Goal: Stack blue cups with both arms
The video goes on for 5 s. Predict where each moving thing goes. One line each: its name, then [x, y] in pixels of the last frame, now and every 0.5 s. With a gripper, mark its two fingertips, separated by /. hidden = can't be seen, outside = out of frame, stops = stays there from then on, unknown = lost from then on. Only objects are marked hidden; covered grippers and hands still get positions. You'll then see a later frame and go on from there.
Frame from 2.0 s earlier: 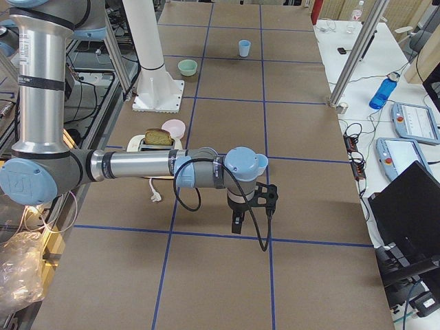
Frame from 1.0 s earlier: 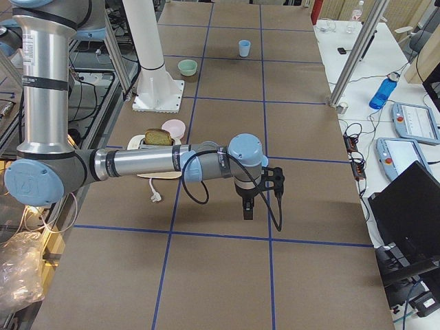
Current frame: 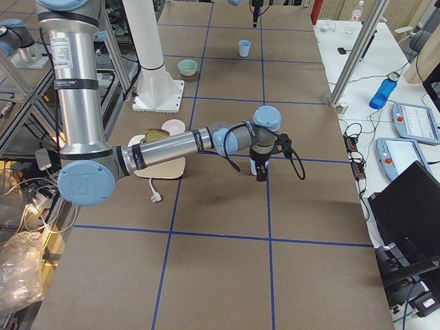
light blue cup: [244, 48] [244, 48] [244, 48] [244, 48] [244, 48] [243, 48] [243, 48] [246, 49] [249, 49] [245, 61] [241, 72]
robot's left gripper: [253, 23]/[252, 28] [252, 26]/[251, 31] [251, 29]/[249, 35] [245, 34]/[243, 39] [242, 37]/[240, 42] [241, 41]/[240, 44] [240, 43]/[240, 43] [242, 44]/[242, 44] [246, 43]/[246, 43] [241, 54]/[241, 54] [238, 65]/[239, 66]
robot's right gripper: [255, 158]/[259, 177] [253, 157]/[258, 174] [256, 156]/[261, 173] [260, 156]/[266, 173] [261, 157]/[267, 174] [261, 157]/[267, 174] [261, 157]/[267, 174] [263, 158]/[268, 174] [263, 159]/[268, 173] [262, 162]/[267, 175] [261, 164]/[266, 177]

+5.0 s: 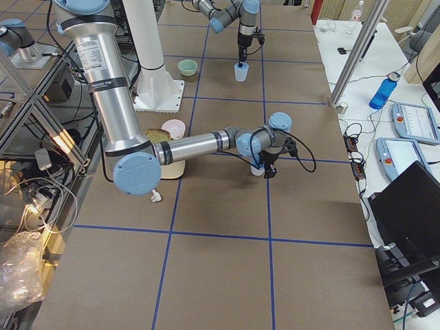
light blue cup: [241, 72] [242, 77] [242, 82] [243, 88] hidden hidden hidden hidden [243, 93] stops
light blue cup: [258, 165] [259, 164] [260, 164] [263, 156] [268, 142] [272, 127] [272, 113] [268, 100] [265, 86] [257, 82] [250, 80]
robot's left gripper: [238, 65]/[239, 66] [238, 70]/[238, 70] [240, 78]/[240, 78] [241, 83]/[241, 83] [241, 85]/[241, 86] [241, 86]/[241, 87] [241, 86]/[241, 89] [244, 80]/[245, 86] [249, 69]/[251, 73] [254, 55]/[255, 60] [255, 48]/[256, 54]
robot's right gripper: [261, 164]/[266, 177] [260, 166]/[264, 175] [264, 166]/[264, 167] [267, 160]/[267, 161] [273, 146]/[273, 147] [276, 130]/[276, 130] [277, 120]/[277, 121] [275, 107]/[275, 108] [267, 90]/[267, 91] [258, 82]/[258, 83] [250, 81]/[250, 81]

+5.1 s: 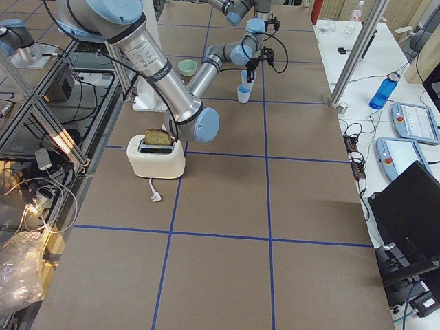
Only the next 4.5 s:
light blue cup: [247, 80] [246, 81] [245, 82] [245, 83] [244, 90] stops
robot's left gripper: [255, 48]/[256, 54] [255, 48]/[256, 54] [255, 48]/[256, 54] [255, 48]/[256, 54] [256, 47]/[256, 53] [258, 42]/[258, 47] [258, 29]/[256, 34] [258, 14]/[255, 19] [254, 2]/[251, 7] outside/[245, 3]
robot's right gripper: [249, 82]/[249, 82] [246, 83]/[246, 83] [245, 84]/[245, 84] [245, 83]/[245, 85] [248, 76]/[249, 88] [261, 82]/[262, 96] [274, 107]/[275, 122] [278, 145]/[279, 162] [257, 183]/[256, 203] [243, 196]/[239, 218]

